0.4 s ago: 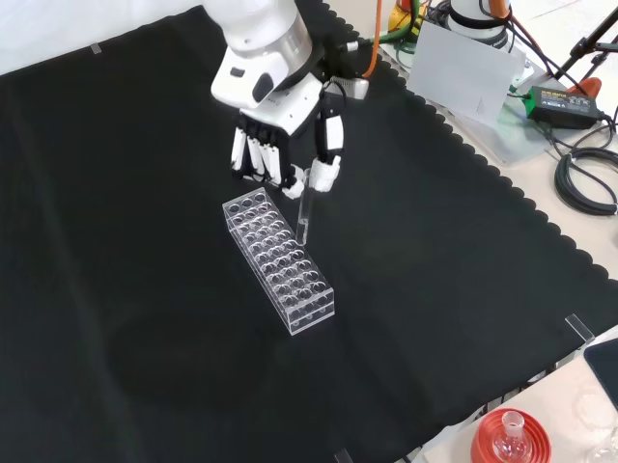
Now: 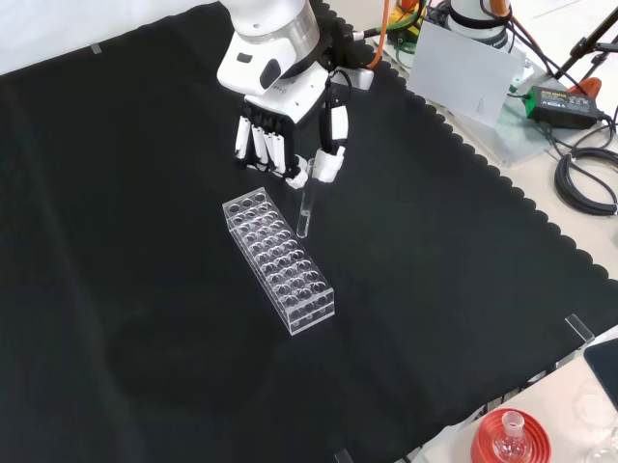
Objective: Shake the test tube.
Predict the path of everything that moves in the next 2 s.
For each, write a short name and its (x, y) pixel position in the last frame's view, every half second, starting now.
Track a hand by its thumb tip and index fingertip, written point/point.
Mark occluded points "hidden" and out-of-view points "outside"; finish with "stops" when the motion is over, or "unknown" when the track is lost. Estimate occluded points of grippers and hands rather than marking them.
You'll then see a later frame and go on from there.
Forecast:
clear test tube: (308, 198) (302, 194) (283, 169) (295, 186) (307, 203)
white robot hand: (320, 175)/(302, 181) (315, 171)/(296, 177) (293, 149)/(274, 152) (305, 163)/(287, 169) (317, 178)/(300, 185)

